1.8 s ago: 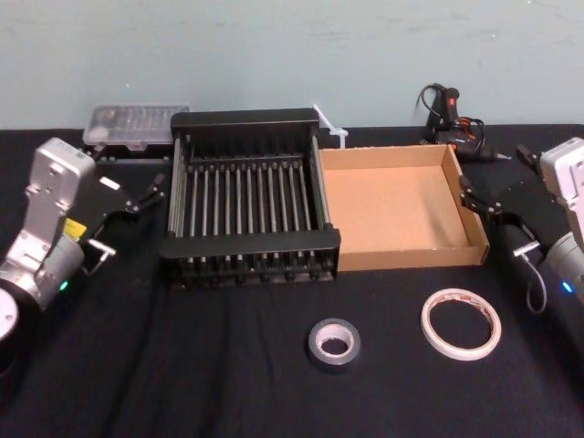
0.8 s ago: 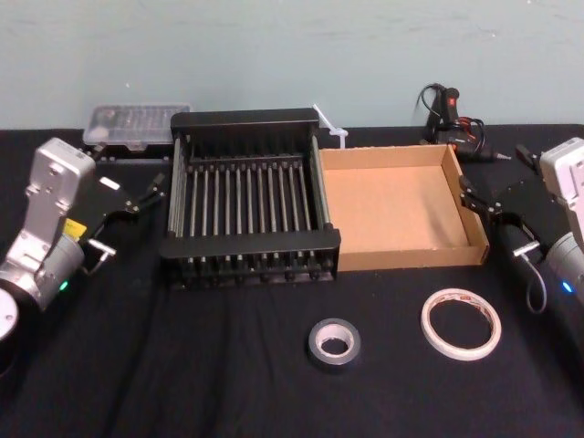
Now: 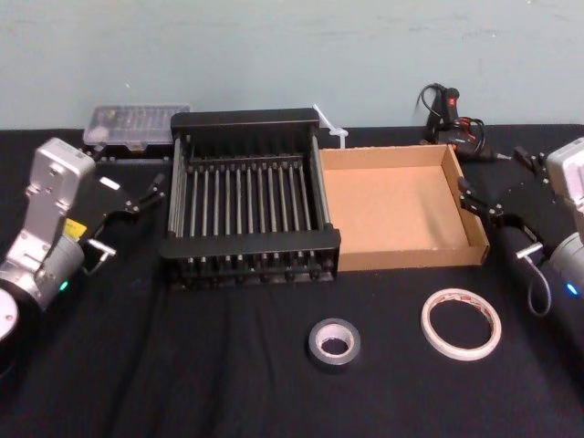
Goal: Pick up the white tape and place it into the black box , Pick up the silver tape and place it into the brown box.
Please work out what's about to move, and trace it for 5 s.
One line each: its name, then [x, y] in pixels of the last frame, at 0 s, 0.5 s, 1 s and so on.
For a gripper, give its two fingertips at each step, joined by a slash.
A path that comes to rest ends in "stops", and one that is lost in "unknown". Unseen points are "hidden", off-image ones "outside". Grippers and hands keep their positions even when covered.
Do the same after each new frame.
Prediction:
robot's right gripper: [465, 179]/[518, 153] [481, 190]/[535, 164] [488, 240]/[540, 213] [476, 284]/[524, 256] [469, 302]/[515, 277] [464, 310]/[509, 286] [462, 313]/[506, 289] [462, 314]/[506, 290] [462, 316]/[506, 292] [462, 316]/[506, 292] [466, 312]/[501, 294]

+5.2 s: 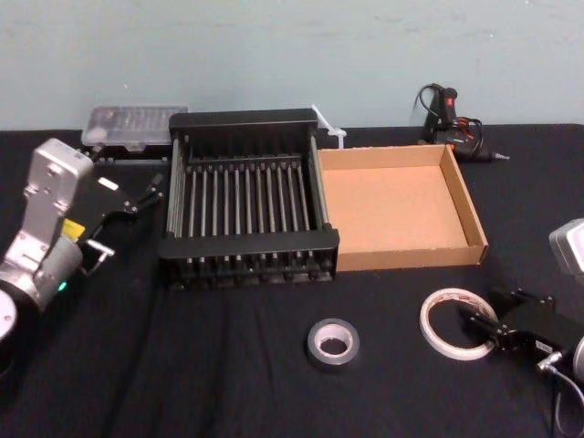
white tape roll: [460, 324] [461, 326] [462, 327] [465, 316] [469, 293] [466, 266] [449, 238] [417, 208] [376, 190] [342, 182] [315, 182]
robot's right gripper: [470, 310]/[497, 296] [483, 306]/[489, 302] [484, 306]/[489, 303] [486, 301]/[490, 298] [494, 271]/[499, 268] [494, 246]/[499, 243] [476, 219]/[481, 216] [446, 189]/[451, 187] [405, 169]/[410, 167] [372, 160]/[377, 157] [343, 159]/[348, 156]

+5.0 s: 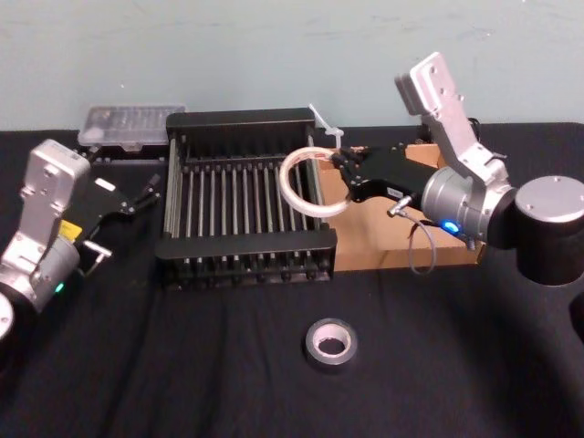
white tape roll: [315, 182] [295, 179] [281, 179] [276, 179] [277, 193] [280, 218] [281, 223] stops
robot's right gripper: [343, 159]/[348, 156] [322, 155]/[326, 152] [308, 156]/[312, 152] [302, 156]/[307, 152] [300, 156]/[308, 150] [288, 163]/[316, 143] [283, 168]/[323, 139] [307, 167]/[350, 139] [347, 207]/[389, 178] [355, 273]/[394, 238] [345, 313]/[380, 274]

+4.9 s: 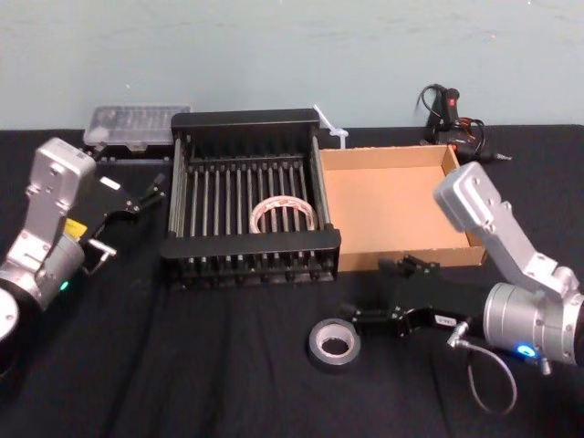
silver tape roll: [333, 345] [333, 345] [333, 345] [333, 345] [333, 345] [333, 345] [333, 345] [334, 342] [337, 340] [342, 335] [363, 302]
robot's right gripper: [346, 308]/[382, 269] [341, 327]/[376, 287] [334, 329]/[368, 289] [331, 335]/[364, 295] [329, 340]/[362, 299] [330, 340]/[362, 300] [331, 338]/[360, 302] [338, 328]/[353, 310] [345, 323]/[350, 316] [346, 320]/[351, 314] [367, 292]/[373, 285]

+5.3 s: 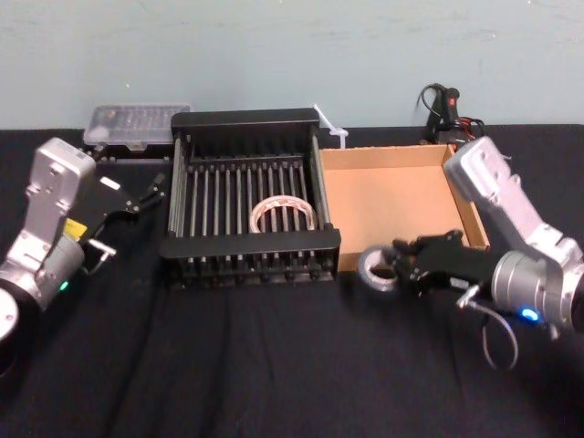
silver tape roll: [382, 271] [400, 236] [414, 206] [417, 203] [416, 207] [413, 223] stops
robot's right gripper: [393, 251]/[400, 245] [417, 207]/[425, 203] [426, 193]/[433, 190] [427, 191]/[435, 188] [425, 192]/[435, 188] [412, 196]/[444, 183] [406, 200]/[452, 181] [426, 182]/[476, 162] [464, 195]/[521, 176] [476, 201]/[534, 184] [475, 201]/[533, 184]

